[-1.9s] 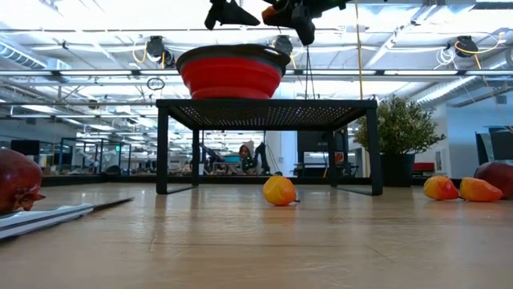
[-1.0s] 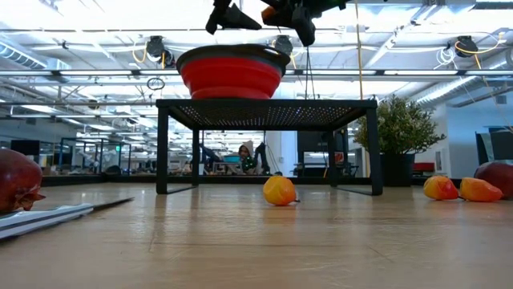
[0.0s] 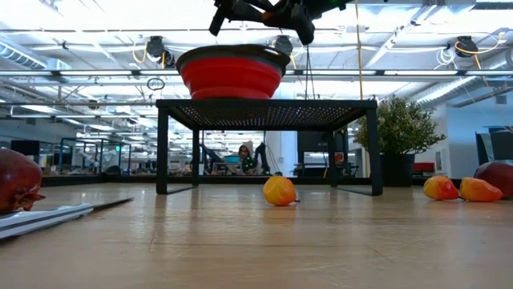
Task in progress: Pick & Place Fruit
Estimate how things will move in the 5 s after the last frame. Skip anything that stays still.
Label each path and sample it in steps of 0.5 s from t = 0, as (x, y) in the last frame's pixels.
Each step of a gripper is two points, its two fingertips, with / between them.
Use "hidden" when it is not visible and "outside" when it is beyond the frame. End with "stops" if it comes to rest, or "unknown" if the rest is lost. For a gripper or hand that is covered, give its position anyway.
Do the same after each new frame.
small red-orange pear: (271, 17) (252, 21) (232, 26) (214, 38) (208, 40) (212, 46) (216, 42) (223, 33) (225, 37) hidden hidden
robot's left gripper: (270, 19)/(274, 12) (264, 23)/(268, 17) (234, 27)/(238, 22) (216, 41)/(220, 37) (211, 43)/(215, 39) (213, 50)/(217, 47) (219, 41)/(222, 38) (226, 29)/(229, 25) (230, 37)/(233, 33) (222, 51)/(225, 49) (235, 56)/(238, 53)
robot's right gripper: (266, 31)/(268, 24) (268, 44)/(271, 35) (280, 63)/(285, 54) (290, 64)/(291, 62) (306, 54)/(306, 54) (316, 57)/(316, 57) (333, 57)/(333, 57) (356, 57)/(356, 57) (385, 51)/(385, 51) (392, 52)/(392, 52) (392, 53)/(392, 53)

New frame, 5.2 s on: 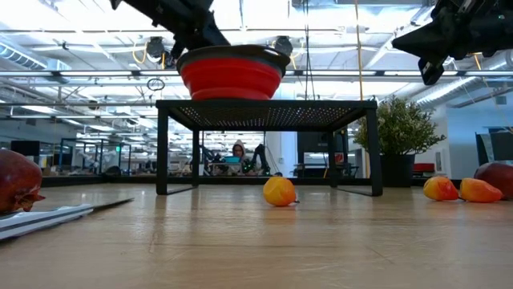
robot's left gripper: (230, 55)/(233, 52) (222, 63)/(224, 60) (224, 72)/(227, 69) (221, 78)/(224, 75) (218, 81)/(223, 77) (218, 60)/(225, 52) (184, 19)/outside (129, 8)/outside (53, 11)/outside (34, 32)/outside (36, 98)/outside

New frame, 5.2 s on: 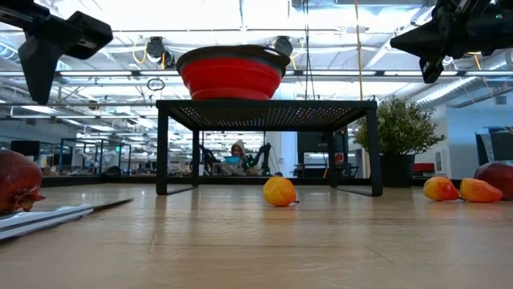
dark red pomegranate: (9, 181) (9, 181) (9, 181) (9, 181) (9, 181) (9, 181) (9, 181) (11, 176) (15, 164) (49, 97) hidden
robot's left gripper: (42, 105)/outside (30, 135)/outside (28, 136)/outside (50, 133)/outside (57, 152)/outside (64, 159)/outside (52, 197)/outside (48, 198)/outside (34, 196)/outside (67, 110)/(32, 98) (119, 19)/outside

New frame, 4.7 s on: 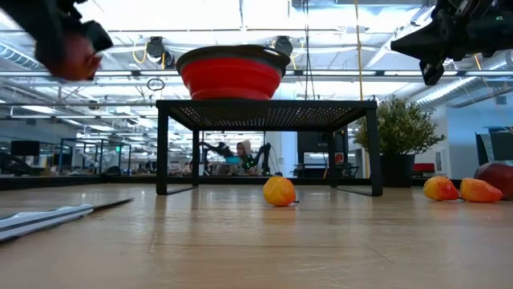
dark red pomegranate: (71, 56) hidden hidden hidden hidden hidden hidden hidden hidden hidden (194, 10)
robot's left gripper: (89, 76)/(66, 57) outside outside outside outside outside outside outside outside outside (204, 17)/(207, 10)

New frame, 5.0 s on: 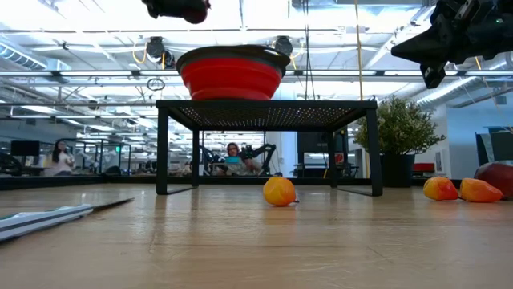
dark red pomegranate: (194, 10) (203, 26) (209, 35) hidden hidden hidden hidden hidden hidden hidden hidden
robot's left gripper: (204, 17)/(207, 10) (212, 35)/(215, 29) (214, 56)/(216, 49) (216, 68)/(218, 61) (215, 86)/(217, 80) (212, 87)/(213, 81) (214, 89)/(216, 84) (215, 91)/(216, 86) (215, 92)/(218, 84) (212, 77)/(215, 66) (198, 37)/(206, 17)

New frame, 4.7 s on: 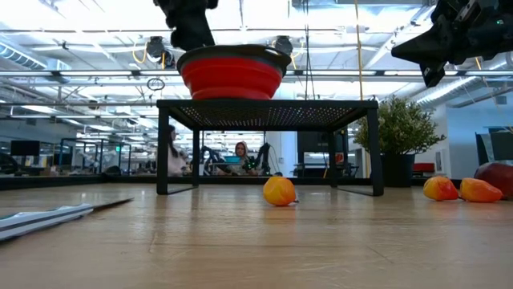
robot's left gripper: (209, 62)/(214, 49) (189, 20)/outside outside outside outside outside outside outside outside outside outside

